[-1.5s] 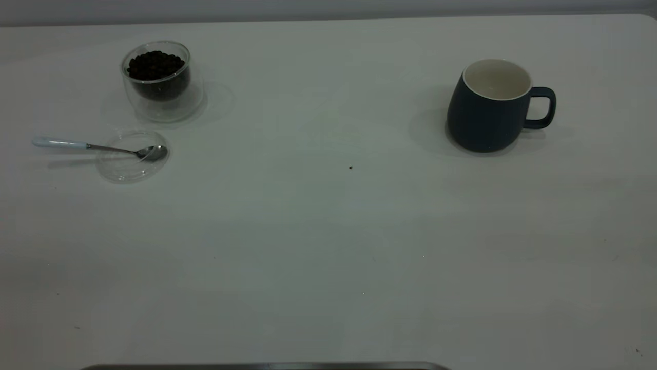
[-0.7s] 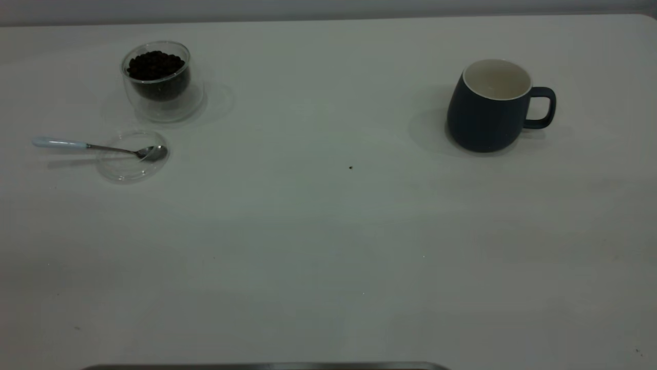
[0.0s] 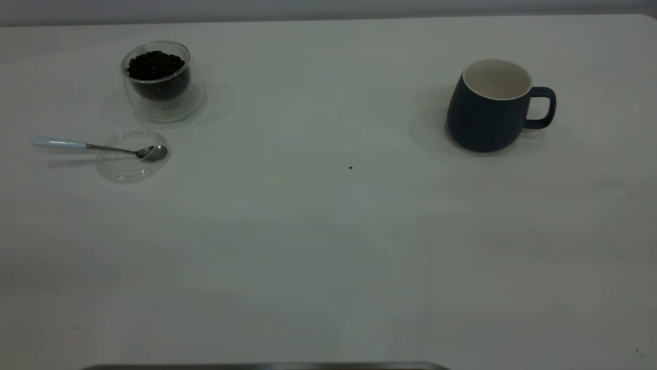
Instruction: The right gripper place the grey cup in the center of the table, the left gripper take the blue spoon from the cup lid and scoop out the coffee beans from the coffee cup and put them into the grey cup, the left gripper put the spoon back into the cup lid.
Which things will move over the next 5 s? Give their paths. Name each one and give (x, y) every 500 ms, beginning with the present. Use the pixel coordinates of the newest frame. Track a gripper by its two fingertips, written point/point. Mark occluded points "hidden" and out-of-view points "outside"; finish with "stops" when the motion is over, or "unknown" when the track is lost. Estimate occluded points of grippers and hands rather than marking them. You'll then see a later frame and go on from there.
dark grey mug: (495, 106) (495, 106) (495, 106) (495, 106) (495, 106) (490, 106) (483, 105) (424, 107) (351, 114) stops
robot's right gripper: outside outside outside outside outside (601, 100)/(606, 78) (534, 113)/(535, 91) (457, 115)/(455, 91) (389, 102)/(391, 77) outside outside

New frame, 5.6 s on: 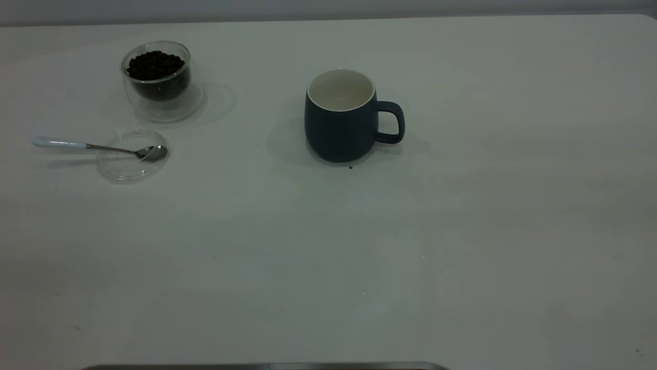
robot's left gripper: outside outside outside outside outside outside outside outside outside (0, 134)/(19, 103) (17, 154)/(35, 130)

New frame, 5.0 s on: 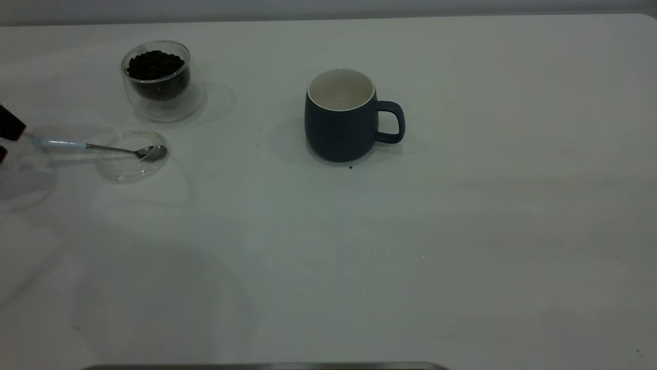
blue-handled spoon: (100, 148) (100, 148) (101, 147) (97, 141) (88, 132) (71, 89) (84, 32) (114, 27) (118, 35) (119, 46) (118, 49)
robot's left gripper: (17, 154)/(35, 130) (69, 149)/(83, 129) (89, 150)/(100, 127) (92, 145)/(97, 132) (87, 134)/(89, 130) (52, 74)/(54, 70) (69, 26)/(70, 21) (110, 20)/(112, 20) (105, 22)/(108, 22) (111, 39)/(114, 38) (111, 44)/(115, 41)

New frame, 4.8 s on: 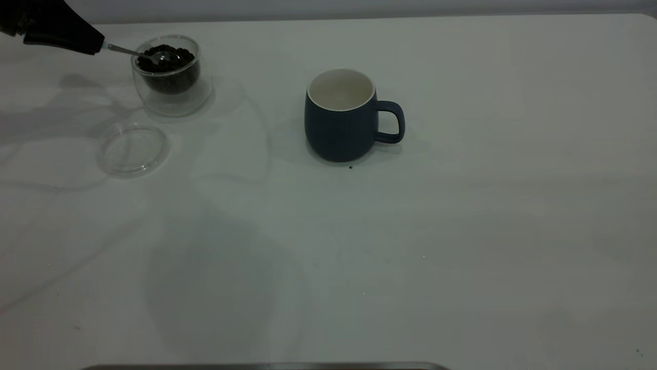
blue-handled spoon: (118, 48) (118, 50) (112, 38) (117, 45) (125, 52) (126, 50) (112, 47) (114, 40) (153, 36) (215, 37) (272, 47)
robot's left gripper: (111, 43)/(114, 41) (111, 45)/(115, 40) (109, 31)/(112, 25) (107, 40)/(110, 33) (121, 54)/(123, 48) (123, 49)/(125, 43) (102, 49)/(103, 42) (98, 41)/(99, 33) (146, 32)/(147, 24) (211, 37)/(213, 30) (268, 47)/(270, 40)

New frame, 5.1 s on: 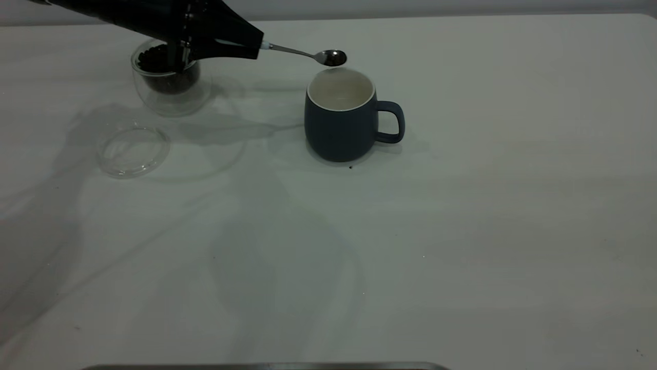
blue-handled spoon: (281, 49) (299, 54) (292, 54) (227, 29) (142, 55) (64, 82) (69, 117) (62, 134) (71, 141) (92, 133) (111, 138)
clear cup lid: (132, 150) (132, 150) (132, 150) (132, 150) (132, 150) (132, 150) (132, 150) (132, 150) (132, 150) (139, 149) (146, 147)
robot's left gripper: (272, 48)/(275, 41) (289, 52)/(291, 48) (288, 52)/(289, 51) (214, 19)/(215, 16) (122, 51)/(123, 47) (42, 80)/(42, 76) (54, 121)/(55, 116) (45, 134)/(48, 129) (59, 140)/(61, 135) (84, 129)/(86, 124) (101, 136)/(103, 129)

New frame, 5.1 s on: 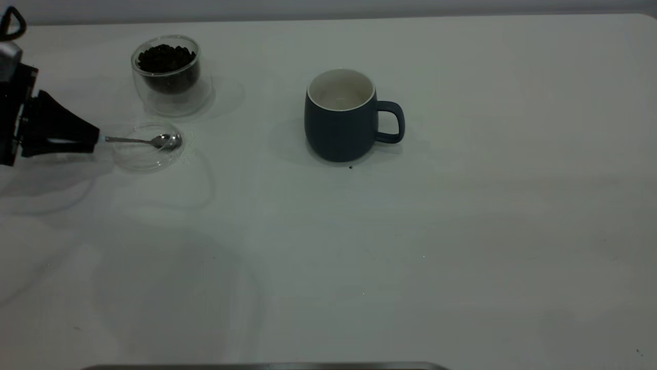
robot's left gripper: (106, 142)/(109, 134) (107, 152)/(115, 133) (72, 149)/(85, 127) (35, 69)/(62, 49) outside outside outside outside outside outside outside

